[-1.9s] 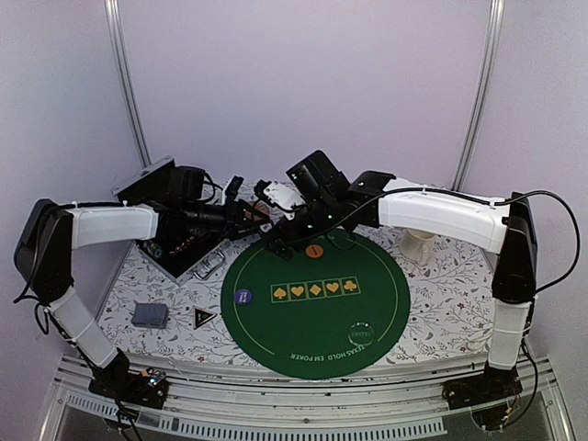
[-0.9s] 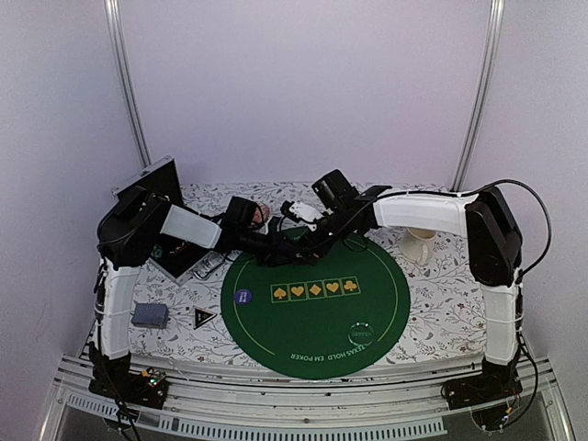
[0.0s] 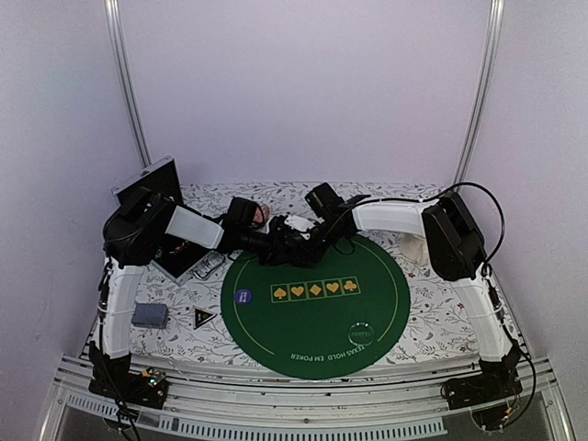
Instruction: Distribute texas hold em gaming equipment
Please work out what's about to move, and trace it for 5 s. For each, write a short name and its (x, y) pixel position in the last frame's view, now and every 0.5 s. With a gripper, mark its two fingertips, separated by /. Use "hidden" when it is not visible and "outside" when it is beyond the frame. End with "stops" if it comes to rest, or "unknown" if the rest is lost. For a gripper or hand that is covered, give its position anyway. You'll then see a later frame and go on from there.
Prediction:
robot's left gripper: (296, 257)/(302, 249) (296, 255)/(302, 247) (292, 257)/(300, 247) (284, 259)/(294, 248) (272, 257)/(281, 246) (264, 255)/(274, 244) (261, 255)/(272, 245) (260, 255)/(272, 246) (260, 255)/(272, 246) (259, 255)/(271, 245) (257, 247)/(269, 239)
robot's right gripper: (295, 263)/(305, 248) (296, 258)/(301, 250) (296, 260)/(301, 252) (298, 262)/(303, 254) (303, 258)/(309, 250) (330, 245)/(338, 238) (348, 252)/(356, 246) (343, 251)/(352, 245) (339, 252)/(353, 242) (331, 254)/(354, 240) (326, 225)/(354, 217)

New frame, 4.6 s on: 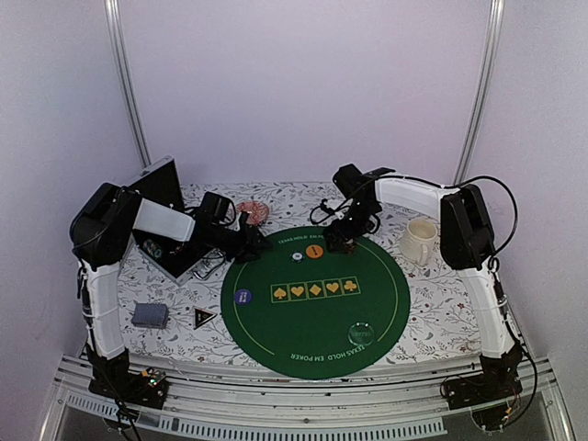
robot's left gripper: (259, 255)/(270, 245) (257, 248)/(269, 239) (253, 246)/(266, 239) (193, 197)/(216, 197) (183, 226)/(202, 232) (187, 223)/(202, 228) (189, 224)/(204, 228) (191, 224)/(206, 228) (189, 223)/(207, 229) (190, 223)/(209, 229) (190, 214)/(207, 220)
robot's right gripper: (329, 250)/(353, 236) (326, 225)/(355, 219) (329, 239)/(357, 234) (336, 220)/(365, 213) (342, 236)/(371, 226) (341, 235)/(369, 225) (340, 236)/(368, 226) (340, 237)/(368, 228) (340, 239)/(368, 230) stops

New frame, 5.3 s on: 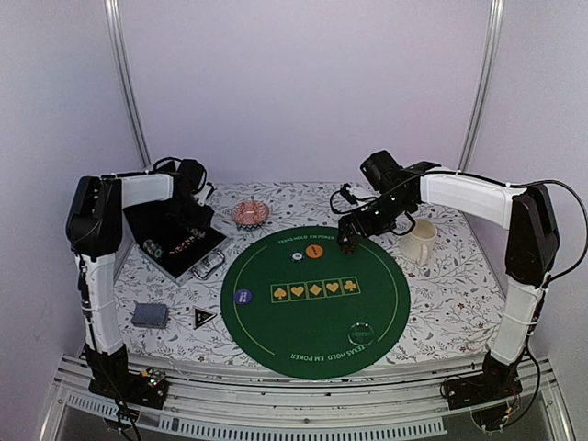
robot's right gripper: (339, 243)/(366, 233) (339, 246)/(366, 236) (339, 248)/(366, 238) (339, 249)/(366, 238) (338, 250)/(365, 240) (337, 251)/(364, 241) (337, 252)/(364, 242) (336, 256)/(363, 246) stops

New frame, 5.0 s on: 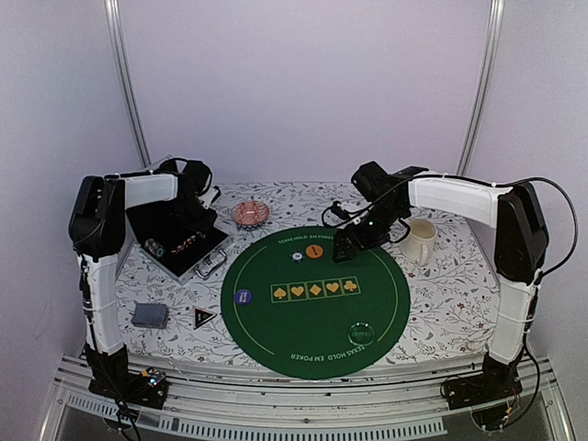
purple and white poker chips: (199, 232) (199, 232) (199, 232) (199, 232) (198, 230) (200, 231) (226, 255) (243, 271) hidden hidden hidden
robot's left gripper: (197, 225)/(210, 231) (194, 224)/(209, 231) (193, 224)/(209, 231) (194, 227)/(208, 233) (195, 231)/(205, 235) (192, 203)/(203, 205) (229, 227)/(236, 224) (252, 294)/(257, 289) (254, 312)/(259, 306) (251, 319)/(257, 314) (250, 319)/(255, 313)
robot's right gripper: (335, 260)/(360, 249) (335, 264)/(360, 253) (334, 264)/(359, 253) (334, 265)/(359, 254) (334, 266)/(359, 255) (331, 258)/(356, 246) (286, 259)/(311, 234) (252, 290)/(276, 259) (252, 314)/(275, 287) (244, 324)/(269, 299) (241, 324)/(266, 301)

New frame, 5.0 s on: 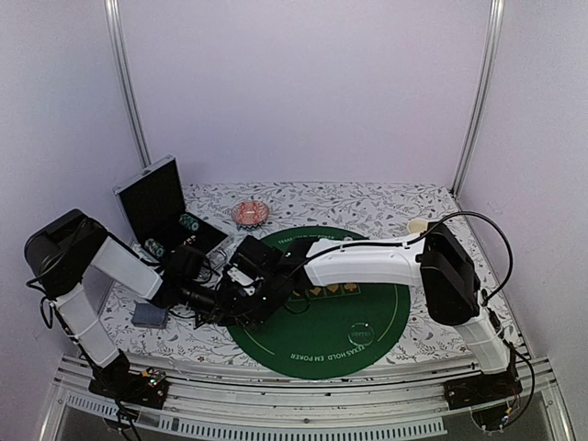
robot's left gripper: (250, 319)/(255, 313) (248, 318)/(253, 312) (249, 318)/(253, 311) (248, 316)/(253, 310) (248, 316)/(252, 309) (247, 316)/(252, 309) (245, 316)/(251, 308) (244, 316)/(250, 307) (244, 315)/(250, 307) (240, 313)/(248, 303) (233, 309)/(248, 293)
robot's right gripper: (241, 324)/(266, 301) (240, 327)/(264, 316) (245, 320)/(266, 315) (238, 319)/(257, 312) (236, 319)/(257, 311) (237, 318)/(257, 308) (236, 317)/(256, 308) (235, 317)/(255, 309) (234, 316)/(255, 309) (235, 309)/(256, 302) (235, 300)/(257, 293)

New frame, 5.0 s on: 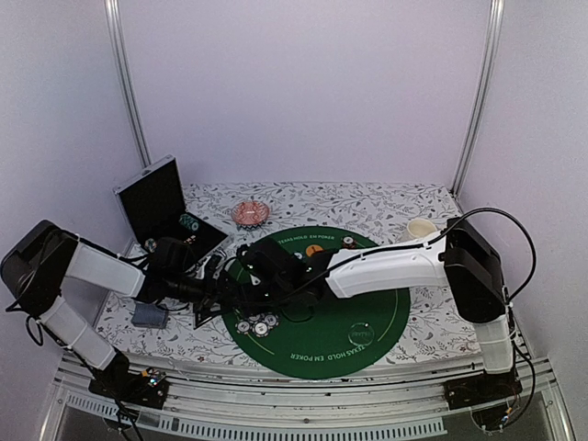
robot's left gripper: (232, 308)/(247, 293) (218, 305)/(238, 294) (216, 306)/(236, 298) (223, 292)/(243, 290) (274, 296)/(287, 305) (271, 308)/(281, 316) (255, 308)/(265, 317) (243, 263)/(258, 269) (172, 222)/(199, 217) (147, 232)/(174, 224) (125, 264)/(156, 247)
robot's right gripper: (236, 300)/(258, 293) (256, 296)/(280, 295) (243, 312)/(264, 313) (261, 293)/(284, 294) (341, 272)/(365, 276) (353, 276)/(377, 280) (350, 279)/(375, 282) (346, 275)/(381, 277) (353, 270)/(389, 270) (354, 273)/(389, 269) (349, 279)/(384, 271)

